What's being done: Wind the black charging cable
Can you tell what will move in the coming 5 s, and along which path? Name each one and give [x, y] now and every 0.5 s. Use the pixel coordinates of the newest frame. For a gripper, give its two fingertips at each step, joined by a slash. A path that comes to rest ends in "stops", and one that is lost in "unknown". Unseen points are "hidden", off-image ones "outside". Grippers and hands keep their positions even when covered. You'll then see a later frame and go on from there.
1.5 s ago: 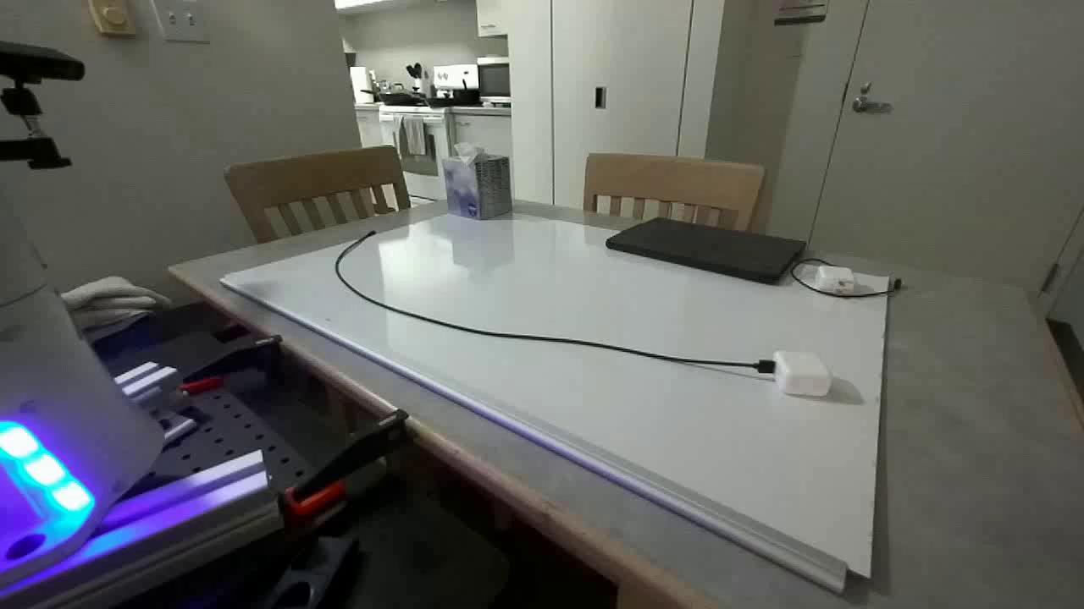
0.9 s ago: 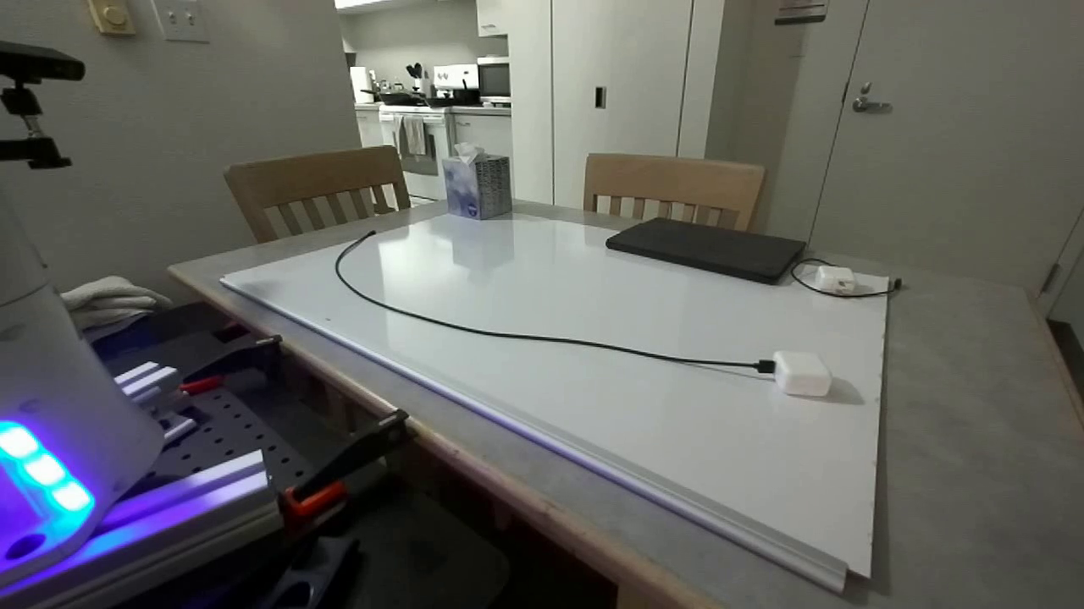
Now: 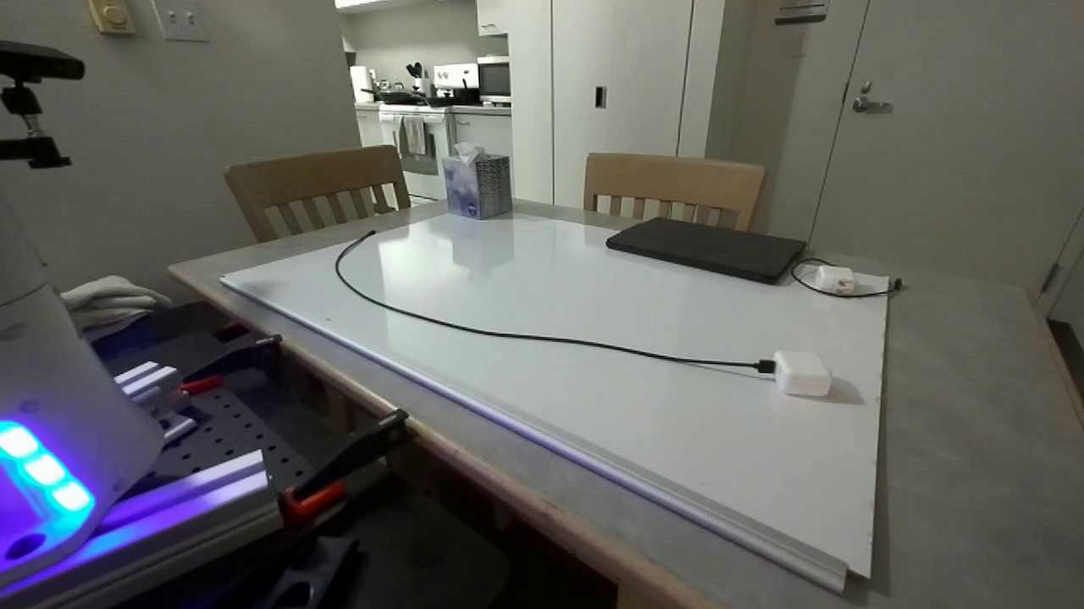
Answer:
gripper: outside outside outside outside [744, 40]/[677, 26] [720, 119]/[666, 92] [705, 163]/[659, 129] [706, 153]/[658, 114] [783, 185]/[732, 162] [827, 207]/[780, 188] [832, 263]/[794, 238]

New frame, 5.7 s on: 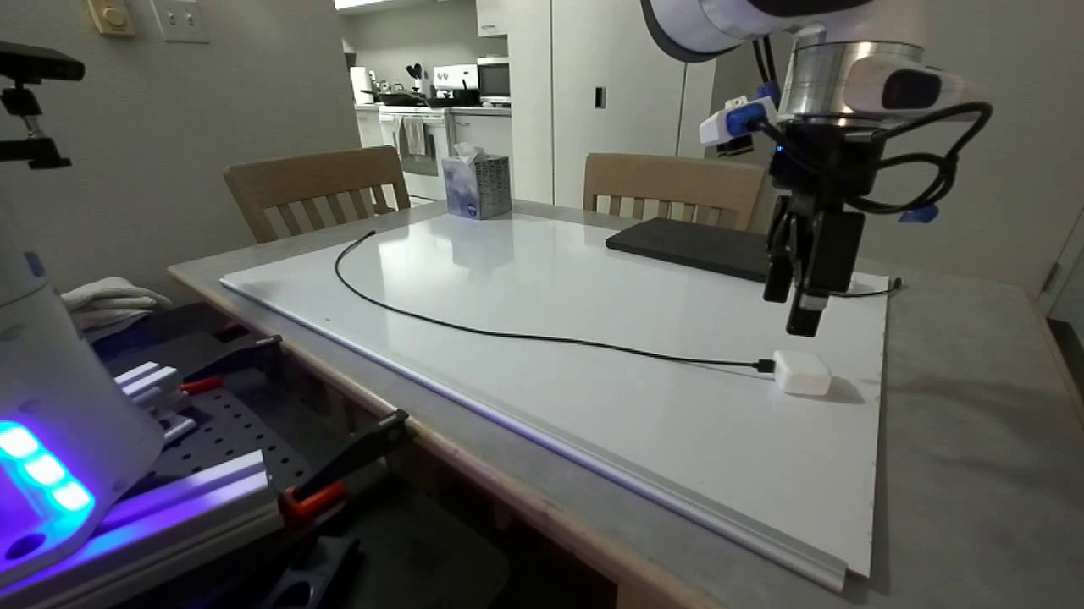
white power adapter: [801, 372] [801, 372] [801, 372] [801, 372] [801, 372] [801, 372] [802, 369] [787, 356] [746, 326] [726, 313] [709, 308]
black charging cable: [515, 335] [515, 335] [515, 335] [515, 335] [515, 335] [515, 335] [516, 335] [506, 335] [480, 335] [469, 335] [462, 338]
gripper: [802, 333]/[774, 303] [779, 349]/[759, 306] [799, 342]/[773, 298] [795, 375]/[768, 329] [810, 388]/[785, 340] [808, 394]/[784, 347] [802, 387]/[789, 361] [794, 370]/[776, 347] [751, 337]/[728, 321] [736, 323]/[712, 309] [732, 312]/[700, 304]

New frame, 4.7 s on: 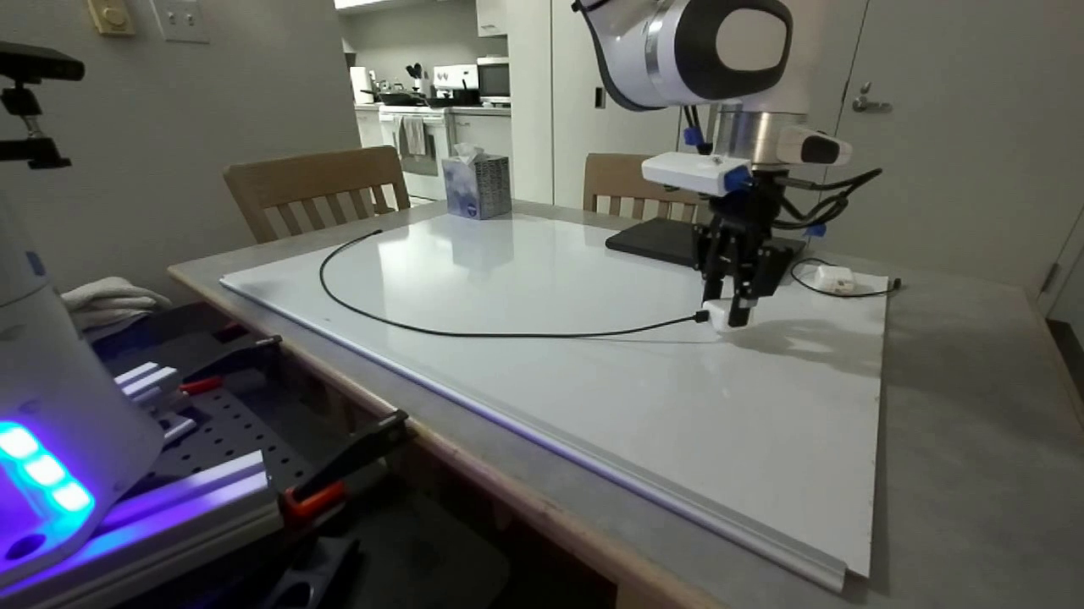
white power adapter: [727, 315] [700, 305] [676, 298] [653, 290] [627, 281] [613, 275] [598, 270] [556, 257] [544, 254] [533, 256] [526, 257]
black charging cable: [469, 335] [458, 340] [450, 341] [443, 341] [436, 342] [433, 342] [430, 339] [420, 333] stops
gripper: [737, 322]/[711, 309] [718, 308]/[686, 302] [669, 295]/[636, 291] [658, 289]/[626, 285] [642, 280]/[610, 282] [630, 275]/[600, 278] [619, 268]/[591, 273] [563, 250]/[541, 256] [557, 249]/[536, 256] [541, 254]/[524, 257] [537, 255]/[526, 257]

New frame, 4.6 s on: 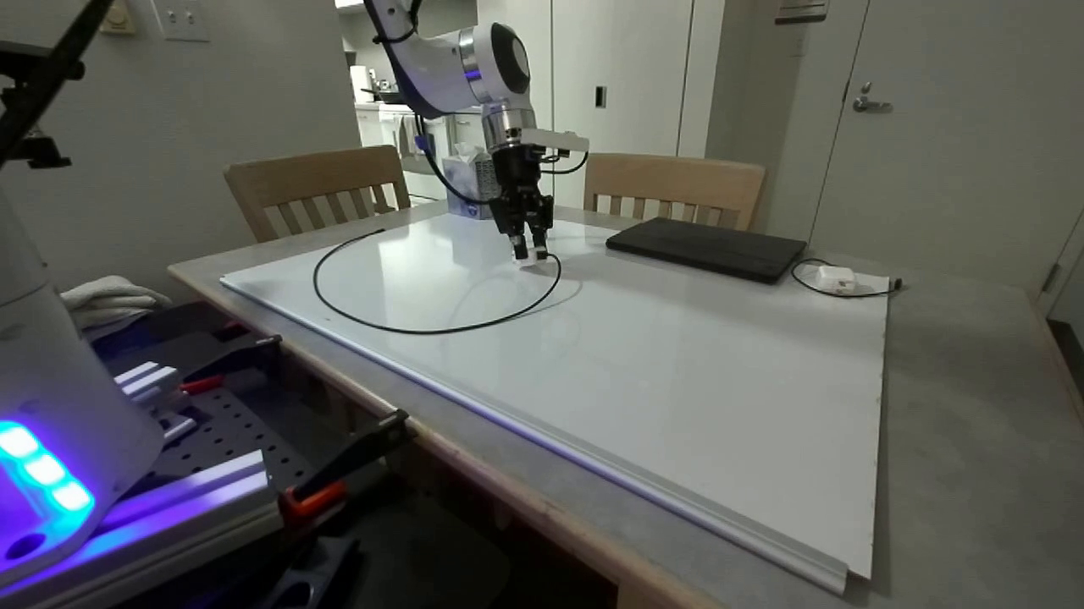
white power adapter: [530, 257] [525, 256] [520, 256] [512, 257] [510, 263] [517, 269] stops
gripper: [540, 254]/[525, 257] [536, 252]/[526, 257] [533, 253]/[523, 257] [517, 256]/[513, 257] [511, 262]/[511, 261] [522, 269]/[523, 267] [524, 271]/[524, 274] [516, 276]/[515, 280] [503, 266]/[492, 268] [480, 239]/[459, 239] [470, 242]/[440, 237]

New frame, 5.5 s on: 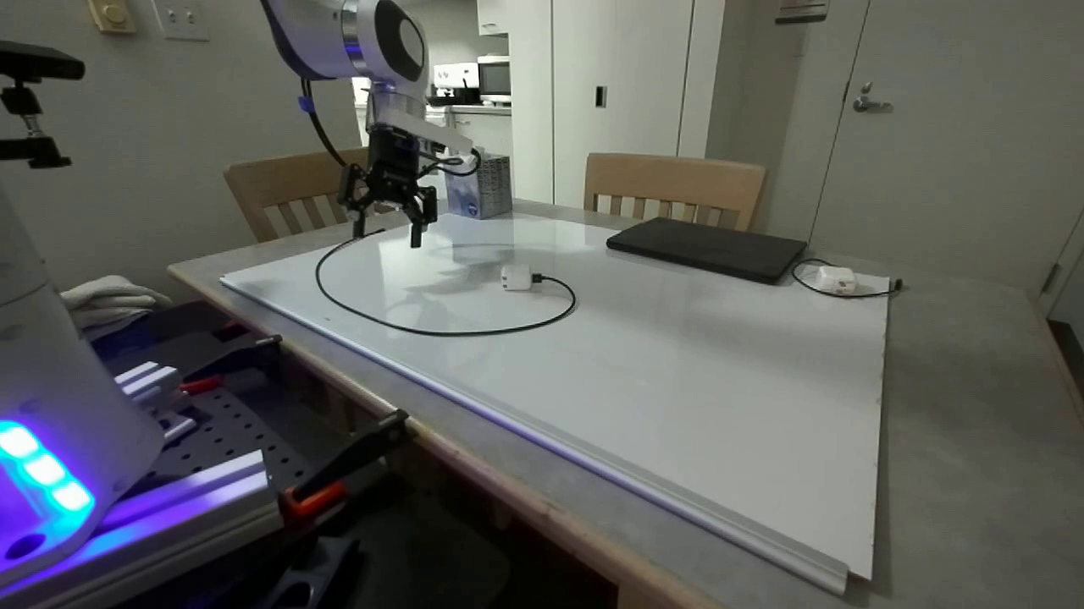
gripper: [415, 247]/[366, 239] [407, 245]/[356, 241] [403, 233]/[351, 235] [414, 216]/[367, 222] [416, 215]/[369, 221] [405, 211]/[360, 215] [401, 211]/[358, 217] [402, 212]/[361, 218] [379, 223]/[340, 226] [395, 222]/[359, 225] [404, 223]/[368, 225]

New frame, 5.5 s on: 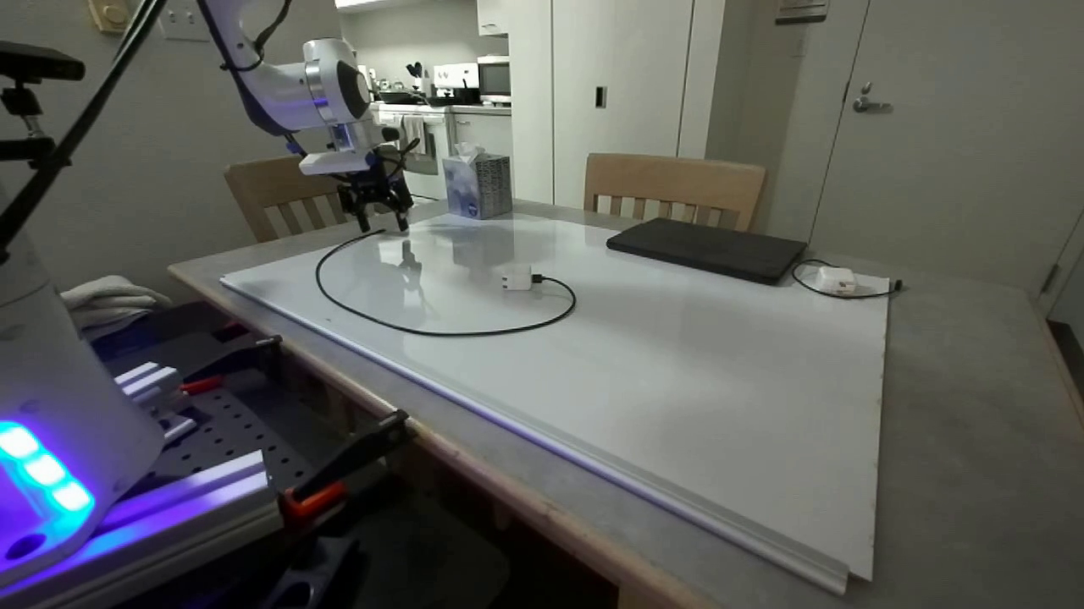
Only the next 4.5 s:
gripper: [404, 227]/[368, 229] [396, 231]/[374, 232] [384, 230]/[381, 230] [383, 230]/[381, 230] [383, 228]/[381, 228] [380, 224]/[378, 224] [417, 214]/[414, 215] [413, 216]/[411, 216] [438, 219]/[436, 219] [471, 222]/[470, 222]

